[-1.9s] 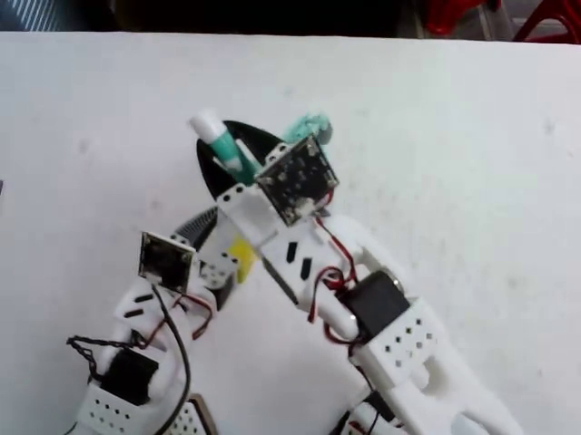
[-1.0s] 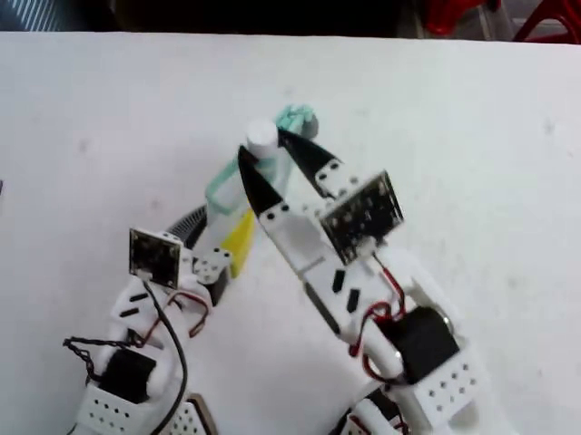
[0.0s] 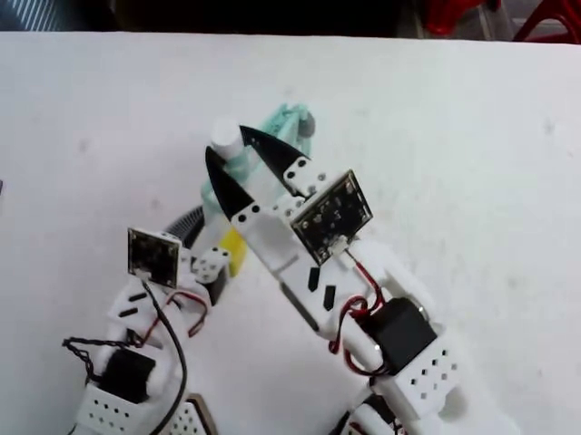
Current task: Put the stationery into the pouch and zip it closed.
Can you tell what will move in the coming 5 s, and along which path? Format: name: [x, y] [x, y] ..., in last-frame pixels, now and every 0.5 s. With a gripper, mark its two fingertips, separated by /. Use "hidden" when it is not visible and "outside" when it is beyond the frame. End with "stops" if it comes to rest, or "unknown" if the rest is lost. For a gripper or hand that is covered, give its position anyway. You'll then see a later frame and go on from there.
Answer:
green and white glue stick: [233, 151] [226, 146] [217, 139] [217, 142] [231, 156] [258, 167] hidden hidden hidden hidden hidden
clear pouch with teal trim: [251, 186] [251, 186] [251, 186] [253, 187] [256, 189] [255, 188] [253, 187] [252, 185] [274, 198] [309, 219] [312, 213]
left gripper: [217, 201]/[247, 208] [217, 201]/[247, 208] [217, 201]/[247, 208] [218, 201]/[248, 209] [220, 201]/[250, 210] [219, 201]/[250, 210] [217, 201]/[249, 210] [219, 203]/[247, 210] [244, 214]/[264, 225] [275, 227]/[290, 249] [273, 224]/[288, 250]
right gripper: [207, 146]/[240, 125] [200, 140]/[230, 120] [192, 132]/[218, 112] [192, 134]/[219, 115] [207, 148]/[236, 130] [235, 160]/[271, 145] [231, 157]/[276, 122] [237, 178]/[288, 132] [263, 214]/[314, 175] [284, 213]/[336, 185] [291, 204]/[337, 189]

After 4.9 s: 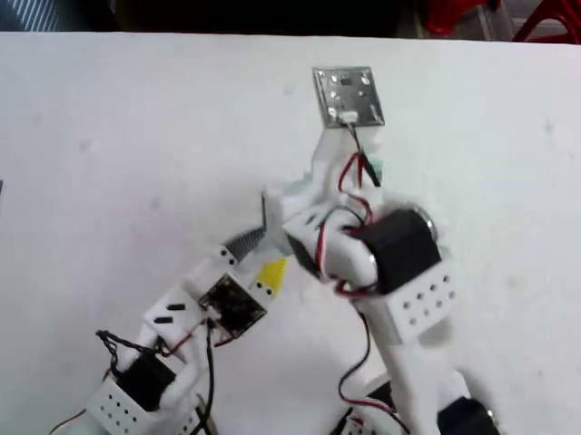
clear pouch with teal trim: [313, 216] [304, 204] [297, 191] [307, 182] [310, 208] [309, 213] [307, 217] [308, 218] [306, 220] [296, 228] [289, 229]
left gripper: [274, 225]/[289, 249] [264, 223]/[286, 252] [234, 221]/[283, 241] [208, 200]/[258, 217] [222, 196]/[260, 227] [227, 205]/[263, 236] [232, 214]/[267, 245] [233, 215]/[264, 247] [233, 212]/[256, 247] [236, 216]/[254, 257] [234, 234]/[255, 262]
right gripper: [290, 205]/[342, 188] [295, 199]/[322, 190] [307, 185]/[323, 178] [313, 192]/[322, 174] [314, 213]/[316, 193] [310, 218]/[310, 199] [305, 224]/[305, 204] [305, 225]/[303, 205] [305, 225]/[302, 205] [295, 229]/[291, 209] [288, 226]/[285, 207]

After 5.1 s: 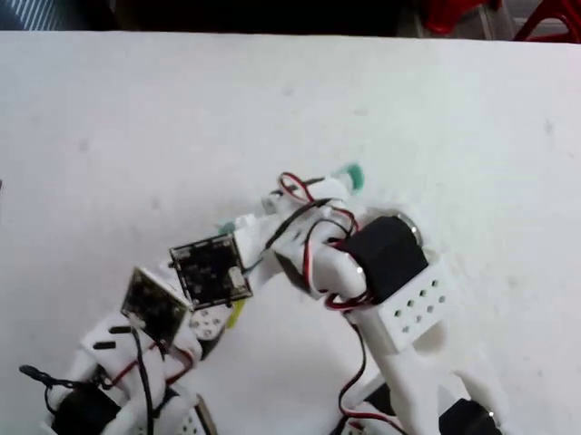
clear pouch with teal trim: [288, 229] [286, 228] [284, 220] [284, 216] stops
left gripper: [234, 237]/[255, 263] [238, 243]/[257, 263] [240, 235]/[260, 253] [241, 230]/[261, 247] [241, 230]/[261, 247] [241, 230]/[261, 247] [242, 230]/[262, 247] [244, 231]/[265, 248] [242, 232]/[278, 259] [243, 230]/[277, 252] [245, 227]/[272, 240]
right gripper: [287, 226]/[283, 207] [283, 227]/[276, 194] [265, 224]/[264, 165] [235, 236]/[236, 187] [227, 235]/[228, 197] [231, 228]/[228, 176] [239, 216]/[245, 169] [243, 211]/[249, 183] [248, 204]/[253, 191] [258, 195]/[265, 184] [269, 187]/[278, 176]

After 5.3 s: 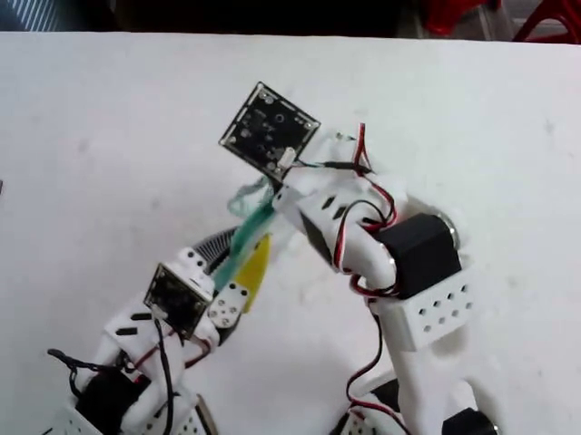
clear pouch with teal trim: [284, 212] [283, 210] [283, 211] [281, 212] [277, 211] [270, 210] [264, 210] [260, 209] [259, 207] [270, 203] [266, 204]
left gripper: [247, 226]/[270, 233] [246, 226]/[268, 232] [245, 226]/[267, 232] [244, 226]/[266, 232] [240, 227]/[272, 242] [231, 220]/[265, 238] [225, 216]/[254, 228] [221, 218]/[248, 223] [219, 220]/[245, 219] [224, 222]/[251, 223] [223, 222]/[250, 223]
right gripper: [275, 182]/[285, 172] [313, 148]/[329, 135] [288, 152]/[330, 120] [263, 191]/[303, 153] [253, 191]/[290, 156] [240, 194]/[273, 158] [242, 187]/[269, 157] [253, 168]/[272, 149] [272, 150]/[283, 139] [311, 137]/[320, 128] [316, 137]/[329, 124]

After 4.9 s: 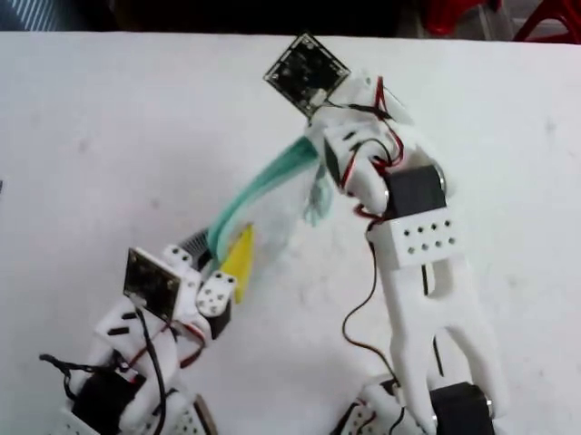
clear pouch with teal trim: [270, 203] [252, 208] [251, 208] [250, 208] [245, 212] [249, 211] [261, 206] [274, 201] [293, 203] [296, 214] [285, 199]
left gripper: [224, 222]/[251, 224] [216, 221]/[244, 220] [216, 221]/[243, 220] [216, 221]/[244, 220] [215, 220]/[241, 220] [214, 220]/[247, 225] [213, 222]/[259, 234] [197, 219]/[253, 232] [137, 205]/[188, 191] [139, 200]/[184, 188] [142, 201]/[187, 189]
right gripper: [311, 137]/[320, 128] [334, 136]/[365, 108] [299, 130]/[351, 103] [254, 147]/[303, 133] [240, 159]/[273, 152] [250, 159]/[271, 153] [262, 153]/[280, 147] [275, 148]/[292, 142] [289, 151]/[305, 144] [283, 172]/[298, 163] [293, 162]/[307, 156]

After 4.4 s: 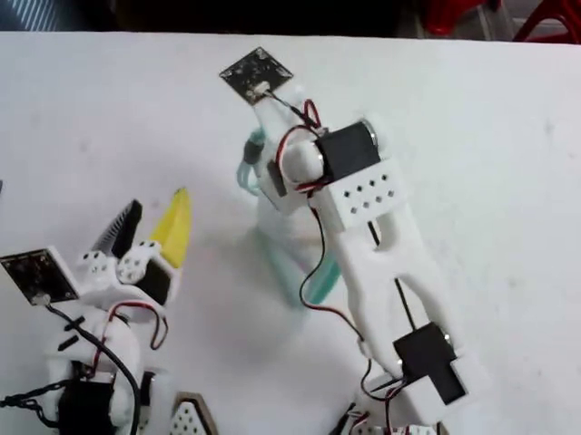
green and white glue stick: hidden hidden [266, 180] [279, 185] [294, 190] [307, 195] stops
clear pouch with teal trim: [298, 217] [287, 202] [276, 186] [288, 189] [306, 196] [320, 201] stops
left gripper: [139, 200]/[183, 188] [142, 201]/[187, 189] [145, 201]/[190, 190] [145, 201]/[191, 190] [145, 201]/[191, 190] [144, 198]/[188, 187] [137, 181]/[176, 175] [133, 172]/[160, 169] [129, 165]/[143, 164] [80, 206]/[87, 206] [57, 265]/[64, 265]
right gripper: [281, 174]/[296, 164] [291, 164]/[305, 157] [300, 153]/[315, 150] [325, 161]/[341, 159] [354, 173]/[371, 171] [377, 183]/[397, 181] [375, 184]/[407, 182] [386, 199]/[432, 190] [400, 219]/[462, 199] [407, 253]/[468, 229] [459, 361]/[488, 352]

